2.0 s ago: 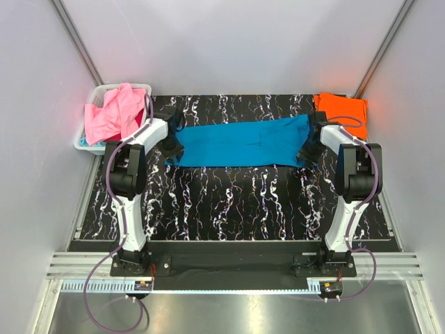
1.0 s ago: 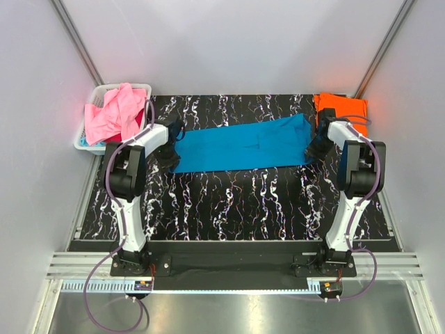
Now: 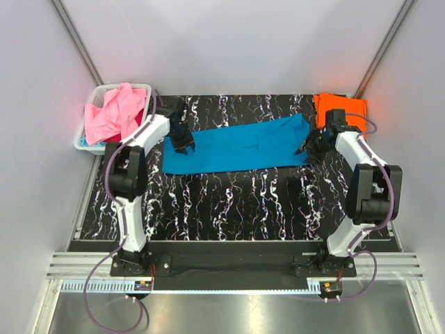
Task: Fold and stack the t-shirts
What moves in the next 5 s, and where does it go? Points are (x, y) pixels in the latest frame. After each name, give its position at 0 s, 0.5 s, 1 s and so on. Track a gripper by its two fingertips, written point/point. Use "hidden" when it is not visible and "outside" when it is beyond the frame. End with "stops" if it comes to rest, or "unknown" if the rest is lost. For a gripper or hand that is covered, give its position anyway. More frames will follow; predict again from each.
blue t-shirt: (241, 146) (241, 146) (241, 146) (236, 149) (234, 161) (236, 171) (237, 175) stops
robot's left gripper: (187, 153)/(193, 150) (188, 147)/(194, 144) (184, 151)/(190, 148) (179, 159)/(185, 157) (189, 185)/(196, 184) (200, 214)/(207, 213) (200, 211)/(208, 211) (217, 162)/(226, 160) (231, 151)/(238, 150) (242, 139)/(249, 137) (241, 152)/(248, 150)
robot's right gripper: (295, 154)/(303, 161) (286, 150)/(293, 157) (286, 153)/(292, 158) (288, 145)/(294, 150) (288, 141)/(294, 146) (285, 135)/(291, 140) (289, 128)/(296, 133) (277, 135)/(286, 139) (238, 187)/(247, 189) (223, 203)/(231, 204) (222, 211)/(230, 213)

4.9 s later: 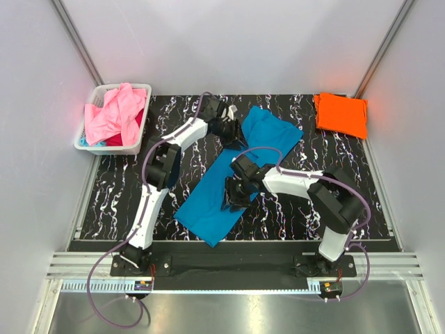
blue t-shirt: (237, 175) (234, 175) (228, 175) (226, 175) (227, 176) (227, 176) (227, 176) (222, 173) (218, 170) stops
robot's left gripper: (241, 149)/(248, 147) (236, 155)/(244, 153) (220, 152)/(228, 149) (211, 148)/(219, 145) (220, 148)/(227, 146) (226, 122)/(234, 119) (229, 140)/(241, 137) (222, 136)/(236, 134) (209, 130)/(222, 125) (203, 128)/(216, 123) (204, 127)/(217, 122)
robot's right gripper: (222, 210)/(230, 211) (222, 212)/(229, 214) (228, 216)/(236, 218) (232, 216)/(239, 218) (236, 217)/(244, 219) (239, 212)/(251, 213) (239, 210)/(250, 212) (230, 214)/(240, 216) (226, 225)/(235, 227) (233, 224)/(242, 226) (239, 225)/(248, 227)

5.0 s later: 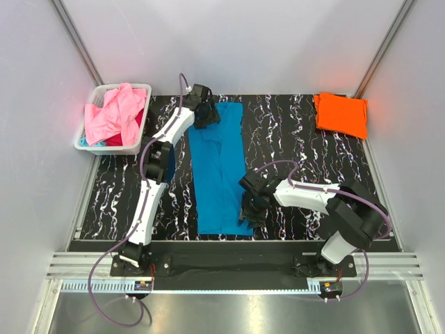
robot's left gripper: (205, 127)/(217, 122) (205, 122)/(218, 117) (188, 144)/(200, 138) (190, 202)/(200, 198) (193, 222)/(201, 219) (198, 227)/(205, 225) (198, 234)/(205, 232) (199, 233)/(206, 231) (201, 232)/(201, 232) (201, 232)/(201, 232) (197, 232)/(203, 230)
robot's right gripper: (240, 225)/(248, 227) (237, 220)/(247, 222) (237, 209)/(248, 210) (240, 213)/(251, 215) (238, 217)/(248, 218) (241, 219)/(250, 221) (242, 219)/(251, 221) (245, 221)/(254, 223) (249, 230)/(256, 231) (251, 231)/(251, 231) (249, 231)/(250, 231)

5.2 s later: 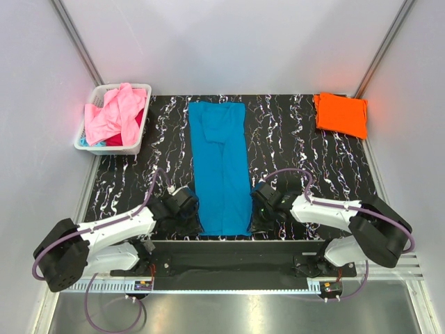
blue t-shirt: (221, 168) (221, 168) (221, 168) (221, 168) (220, 168) (219, 168) (219, 169) (219, 170) (218, 168) (218, 162) (217, 152)
robot's left gripper: (197, 232)/(203, 230) (197, 231)/(204, 229) (200, 228)/(210, 225) (201, 228)/(203, 227) (196, 230)/(199, 229) (199, 229)/(202, 228) (198, 229)/(198, 229) (195, 229)/(195, 229) (193, 230)/(193, 230) (193, 209)/(193, 209) (191, 178)/(191, 178)
robot's right gripper: (248, 231)/(250, 231) (245, 229)/(252, 231) (246, 230)/(253, 231) (246, 230)/(252, 232) (244, 230)/(249, 231) (241, 230)/(244, 231) (245, 232)/(245, 232) (247, 229)/(247, 229) (247, 229)/(247, 229) (245, 210)/(245, 210) (247, 174)/(247, 174)

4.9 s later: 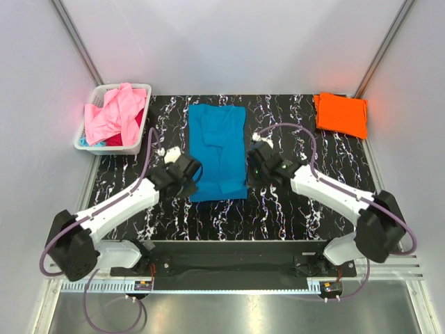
blue t-shirt: (218, 153) (217, 147) (218, 143) (218, 143) stops
robot's left gripper: (190, 190)/(190, 190) (195, 157)/(195, 157) (187, 149)/(197, 144) (181, 144)/(192, 139) (193, 152)/(193, 152) (197, 153)/(197, 153) (199, 144)/(199, 144) (194, 134)/(194, 134) (187, 147)/(189, 145) (190, 175)/(196, 170) (187, 175)/(193, 170)
robot's right gripper: (247, 183)/(247, 183) (238, 151)/(238, 151) (235, 137)/(244, 137) (239, 146)/(248, 147) (245, 154)/(245, 154) (237, 147)/(237, 147) (236, 146)/(236, 146) (235, 135)/(236, 135) (239, 158)/(249, 159) (239, 173)/(247, 175) (237, 172)/(244, 174)

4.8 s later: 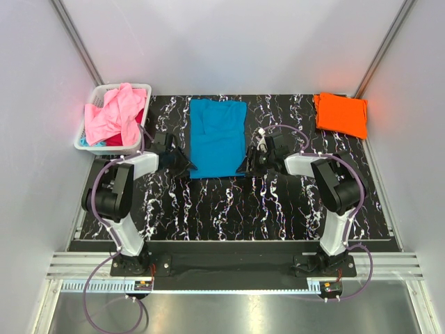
blue t-shirt: (218, 139) (218, 139) (218, 150) (220, 164) (226, 180) (228, 173) (229, 165) (229, 156) (227, 152) stops
robot's left gripper: (190, 174)/(196, 169) (187, 179)/(192, 175) (192, 179)/(192, 179) (196, 208)/(196, 208) (189, 213)/(189, 213) (191, 183)/(191, 183) (197, 153)/(197, 153) (202, 145)/(202, 144) (190, 141)/(200, 137) (197, 129)/(208, 125) (202, 142)/(211, 138)
robot's right gripper: (237, 172)/(244, 174) (237, 172)/(242, 174) (241, 177)/(241, 177) (245, 206)/(245, 206) (253, 209)/(253, 209) (255, 188)/(255, 188) (258, 158)/(258, 158) (255, 147)/(255, 147) (251, 139)/(267, 142) (249, 132)/(266, 136) (248, 149)/(248, 149)

